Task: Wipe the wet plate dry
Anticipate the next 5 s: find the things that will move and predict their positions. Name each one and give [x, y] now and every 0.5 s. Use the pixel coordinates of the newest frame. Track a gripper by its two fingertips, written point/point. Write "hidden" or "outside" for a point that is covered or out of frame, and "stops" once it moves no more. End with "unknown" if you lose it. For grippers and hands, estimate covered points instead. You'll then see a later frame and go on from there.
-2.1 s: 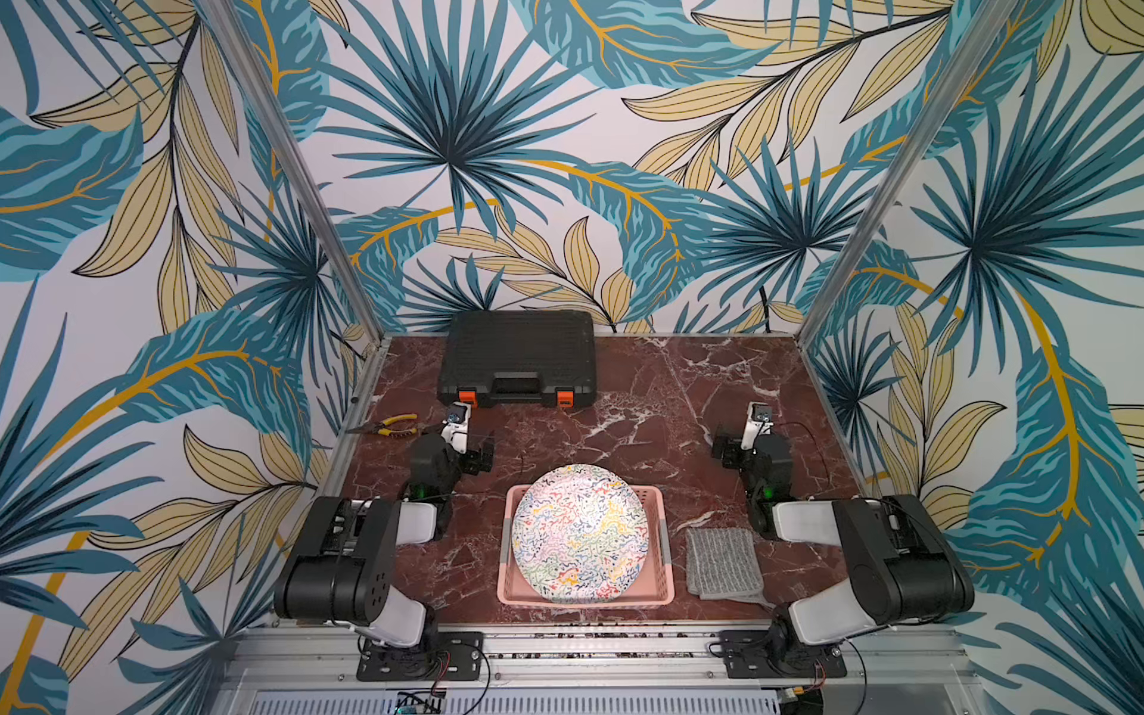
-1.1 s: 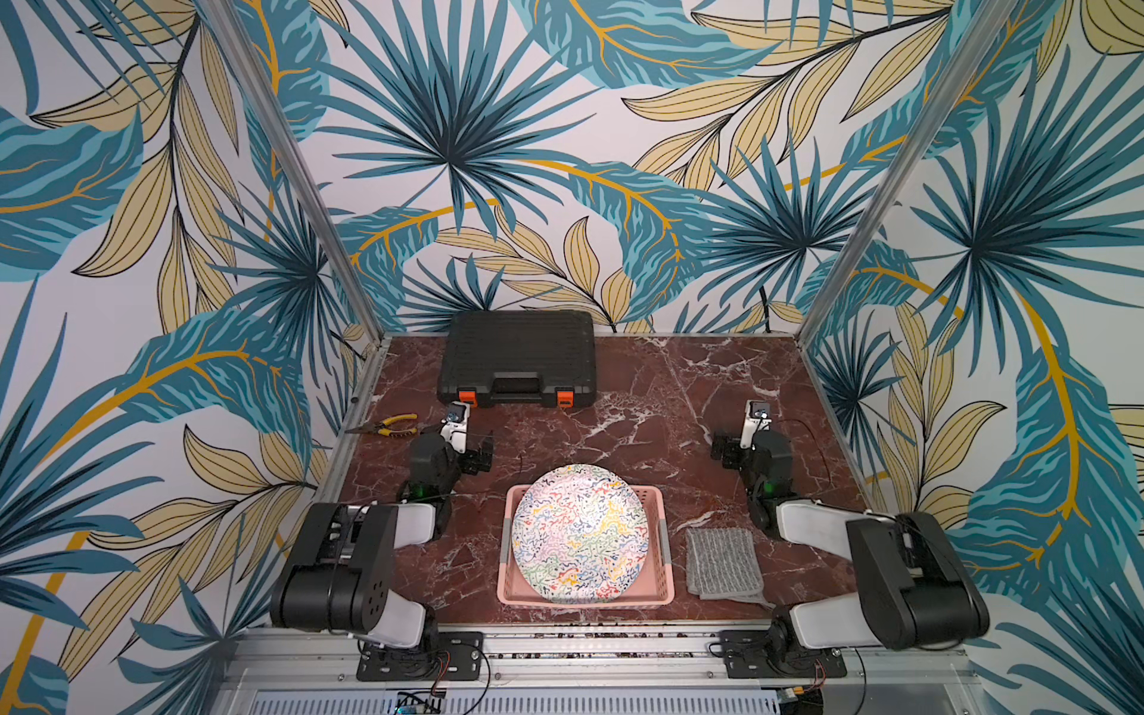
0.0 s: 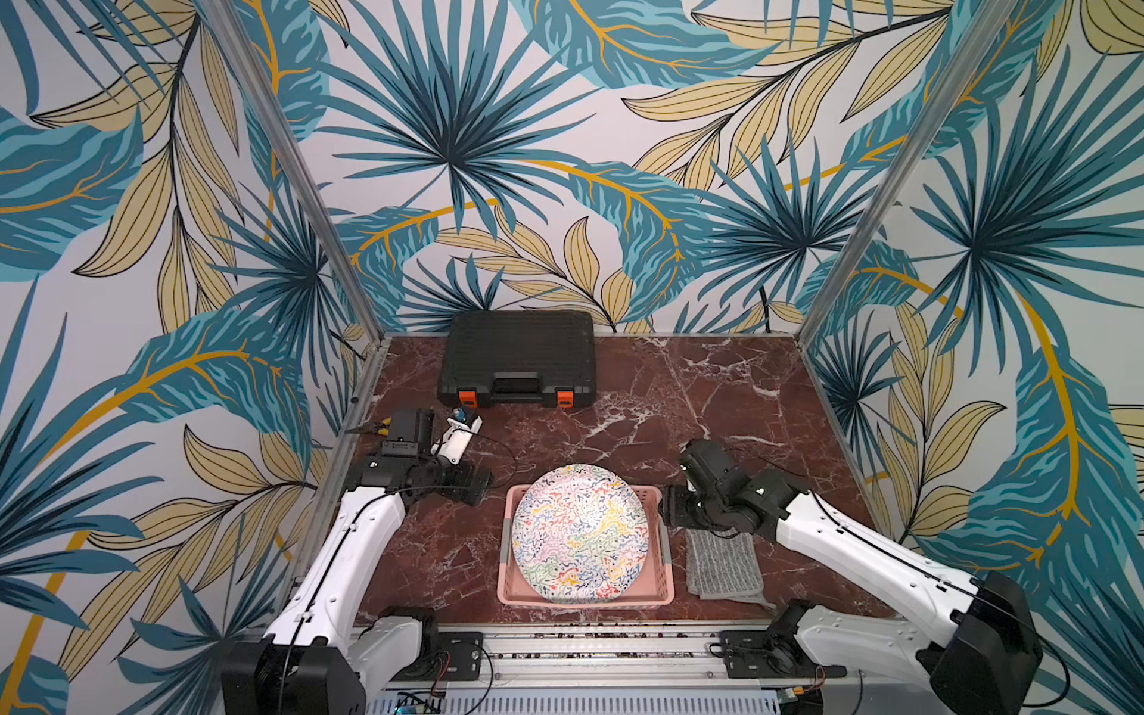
multicolored speckled plate: [579, 533] [579, 531] [579, 512] [588, 475] [586, 468] [585, 469] [582, 469] [578, 471] [572, 474] [569, 480] [571, 484]
pink plastic basket: [584, 545] [584, 543] [582, 525] [591, 487] [588, 483] [588, 483] [586, 484] [584, 485] [577, 488] [573, 494] [575, 498]
robot's left gripper: [452, 464]/[492, 481] [452, 464]/[492, 481] [454, 464]/[494, 482] [456, 465]/[495, 483] [465, 467]/[502, 486] [494, 478]/[524, 497] [509, 482]/[536, 500] stops
robot's right gripper: [660, 508]/[689, 510] [654, 508]/[670, 510] [654, 488]/[658, 489] [657, 453]/[661, 453] [645, 432]/[673, 436] [622, 455]/[648, 454] [625, 455]/[652, 453] [619, 460]/[636, 459] [619, 464]/[630, 464] [613, 460]/[627, 460] [621, 464]/[640, 463]

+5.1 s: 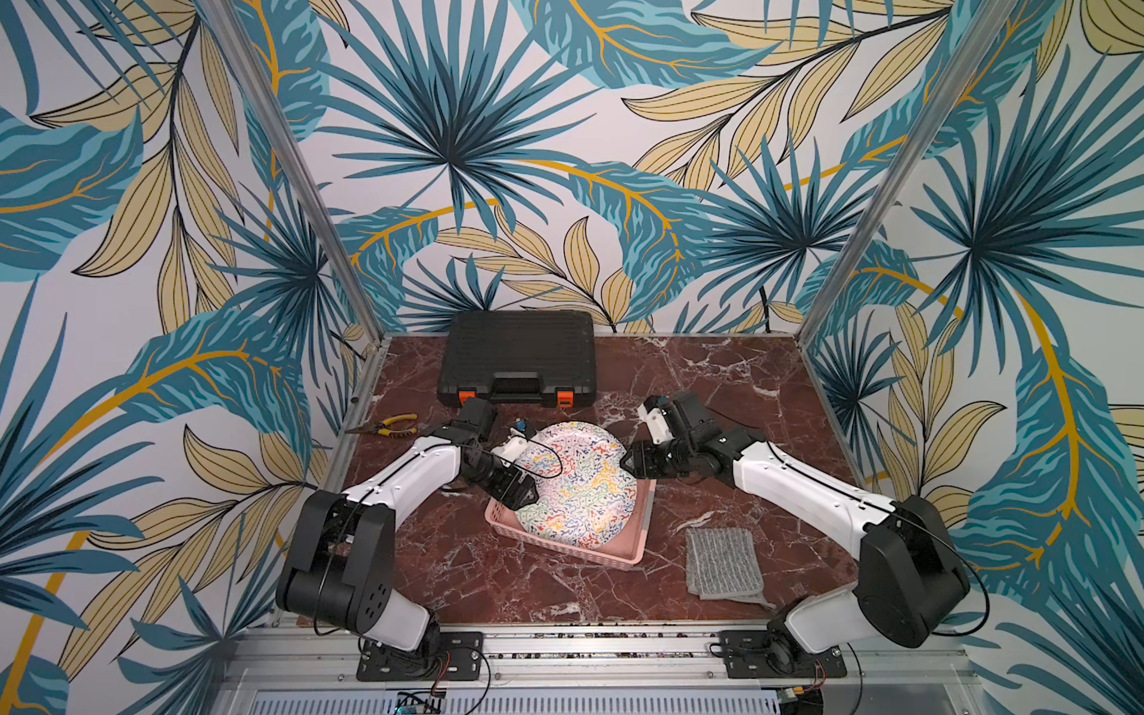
robot's right gripper: [622, 464]/[640, 463] [620, 477]/[637, 476] [620, 482]/[630, 482] [611, 476]/[621, 476] [620, 469]/[639, 469] [618, 480]/[635, 479] stops

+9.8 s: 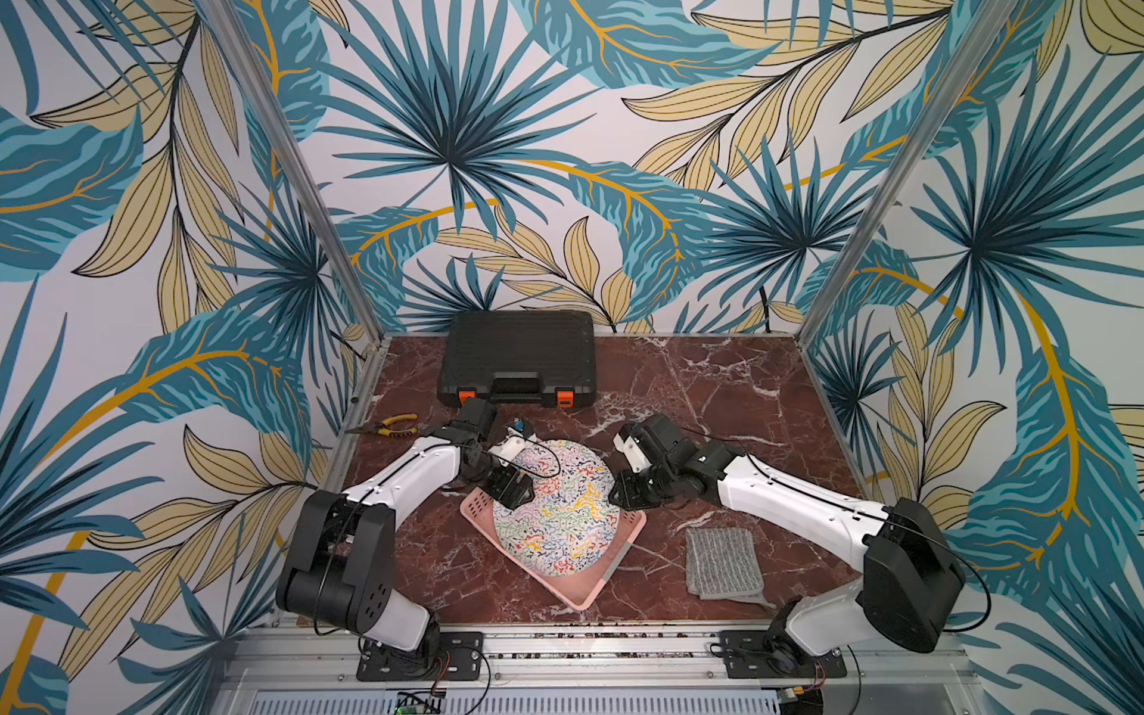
multicolored speckled plate: [556, 506] [556, 509] [554, 508] [577, 474] [576, 459] [574, 453] [565, 442] [560, 429] stops
grey cloth: [724, 563] [724, 563] [724, 563] [724, 563] [724, 563] [724, 563] [724, 563] [724, 563] [719, 559] [687, 484] [573, 406]
robot's left gripper: [505, 480]/[533, 500] [506, 480]/[534, 499] [504, 479]/[534, 498] [501, 436]/[533, 457] [518, 434]/[545, 450] [540, 443]/[544, 445] [538, 437]/[539, 438] stops
robot's right gripper: [610, 499]/[618, 498] [604, 496]/[610, 495] [599, 488]/[600, 488] [623, 460]/[624, 460] [634, 444]/[635, 444] [636, 439]/[636, 439] [658, 437]/[682, 438] [705, 528]/[742, 542] [696, 532]/[715, 541] [691, 467]/[692, 467] [568, 382]/[569, 382]

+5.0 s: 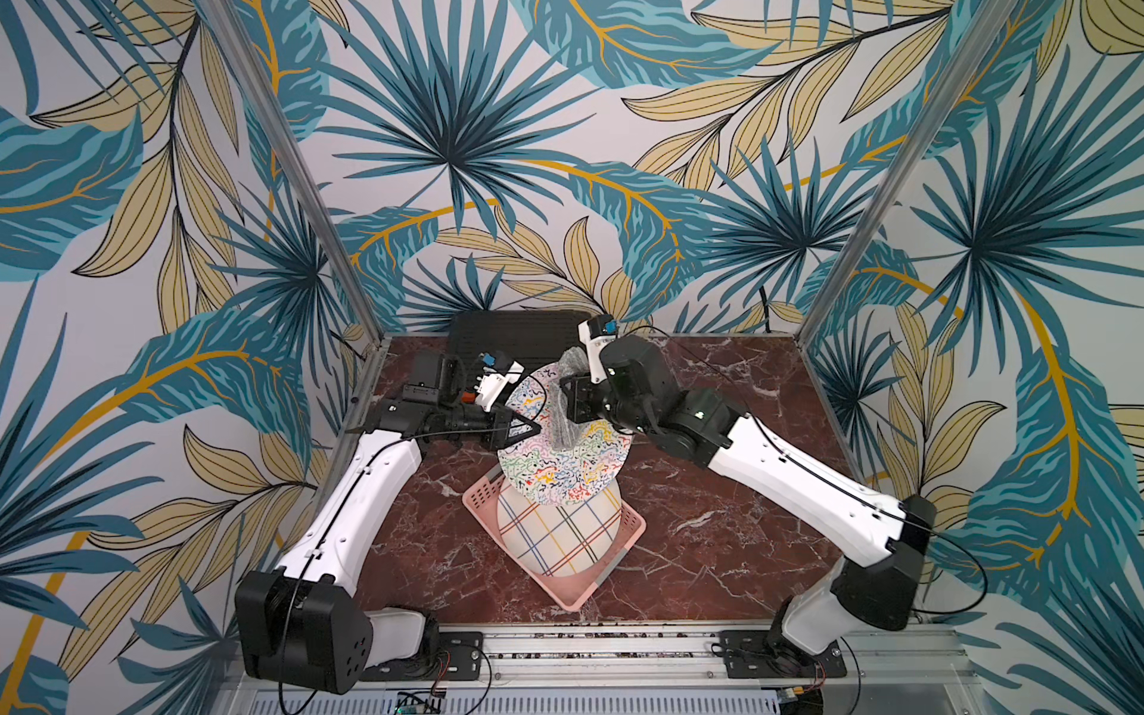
multicolored speckled plate: [563, 433] [561, 434] [560, 436] [560, 436] [560, 433] [560, 428] [558, 427] [571, 448] [580, 465] [583, 461] [585, 456]
grey cloth: [565, 400] [602, 404] [546, 414] [593, 438] [531, 477] [548, 493] [607, 447] [638, 370] [586, 370] [551, 393] [572, 394]
robot's left gripper: [538, 429]/[539, 429] [536, 432]/[537, 432] [535, 432]/[537, 432] [535, 433]/[536, 434] [534, 431]/[536, 431] [534, 426]/[536, 427] [534, 425]/[535, 426] [546, 442]/[547, 443] [558, 462]/[559, 464] [562, 449]/[563, 451] [563, 445]/[565, 448]
robot's right gripper: [564, 383]/[565, 382] [601, 381]/[602, 382] [515, 396]/[517, 396] [586, 413]/[587, 413] [527, 445]/[528, 445] [528, 466]/[529, 466] [605, 428]/[606, 428] [644, 338]/[645, 339] [579, 348]/[580, 348] [550, 392]/[551, 393] [578, 392]/[579, 392]

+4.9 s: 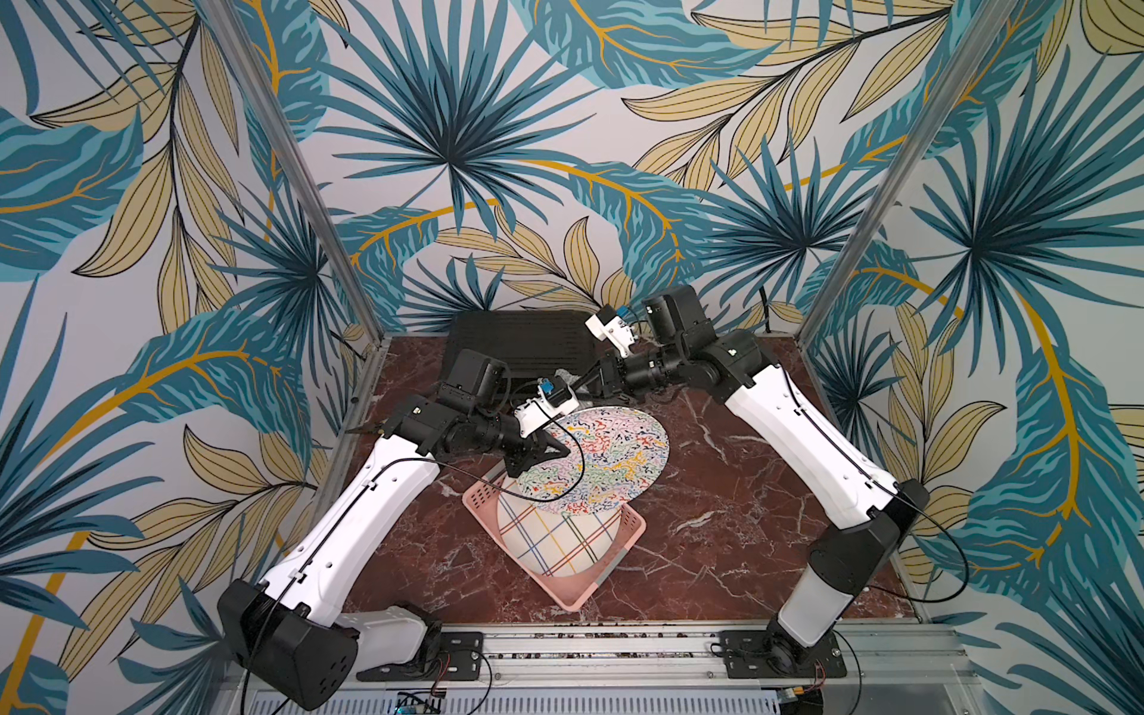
multicolored speckled plate: [586, 459] [581, 445] [580, 438] [575, 418] [571, 387] [582, 414] [595, 424] [602, 404] [602, 385] [602, 378] [601, 372]
grey cloth: [565, 397] [597, 387] [619, 384] [633, 393] [646, 420] [665, 396] hidden [674, 411] [674, 424] [662, 446] [642, 466]
robot's left gripper: [565, 449]/[567, 451] [561, 442]/[563, 445] [557, 436]/[558, 439] [549, 420]/[551, 422] [541, 379]/[542, 380] [548, 414]/[549, 416] [563, 420]/[564, 422] [565, 398]/[565, 400] [564, 380]/[565, 381] [565, 376]/[566, 376] [566, 370]/[567, 370]
robot's right gripper: [570, 395]/[570, 396] [609, 387]/[610, 388] [633, 385]/[634, 385] [644, 377]/[644, 377] [653, 405]/[654, 405] [674, 362]/[674, 362] [649, 370]/[649, 371] [671, 379]/[671, 380] [677, 393]/[677, 394] [661, 415]/[662, 415] [636, 449]/[637, 448]

